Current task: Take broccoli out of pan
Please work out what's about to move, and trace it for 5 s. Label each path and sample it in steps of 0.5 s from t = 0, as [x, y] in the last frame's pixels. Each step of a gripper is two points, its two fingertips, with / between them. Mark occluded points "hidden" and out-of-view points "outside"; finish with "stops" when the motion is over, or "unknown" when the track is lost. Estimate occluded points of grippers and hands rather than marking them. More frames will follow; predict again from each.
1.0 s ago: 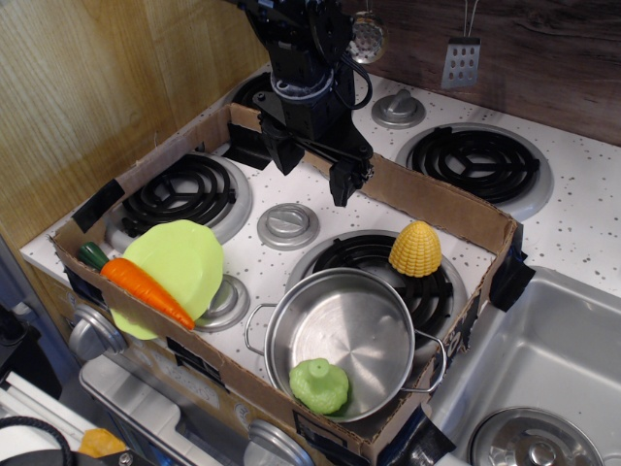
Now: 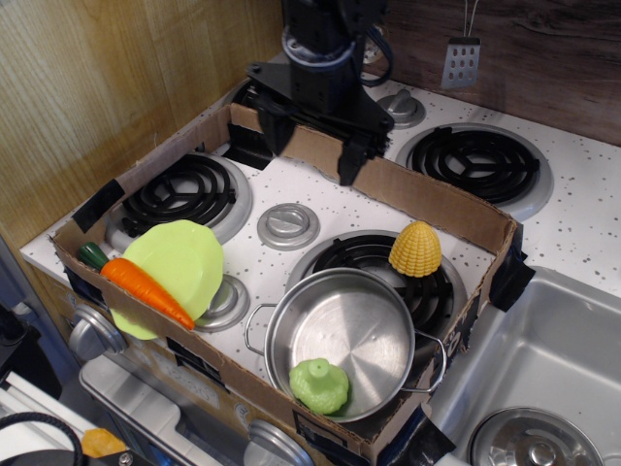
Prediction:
green toy broccoli: [319, 385] [319, 385] [319, 385] [320, 387] [321, 388] [324, 388] [320, 384] [326, 319] [306, 159] [298, 162] [295, 172]
black robot gripper: [276, 154]/[346, 185] [255, 210]/[337, 231] [242, 287]/[327, 303] [262, 345]/[350, 360] [278, 395]/[372, 408] [280, 396]/[361, 412] [294, 395]/[329, 402] [299, 323]/[332, 330] [280, 154]/[306, 163] [273, 160]/[293, 168] [270, 174]/[287, 182]

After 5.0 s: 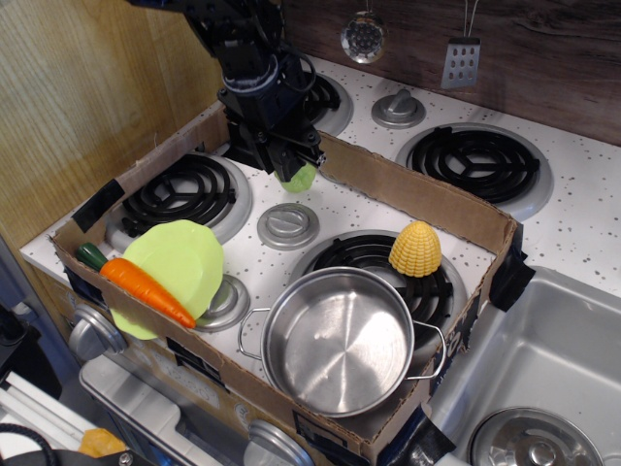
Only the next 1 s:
green toy broccoli: [295, 172] [304, 182] [306, 182]
black robot gripper: [270, 174]/[287, 182] [270, 165]/[302, 181] [268, 140]/[319, 166]

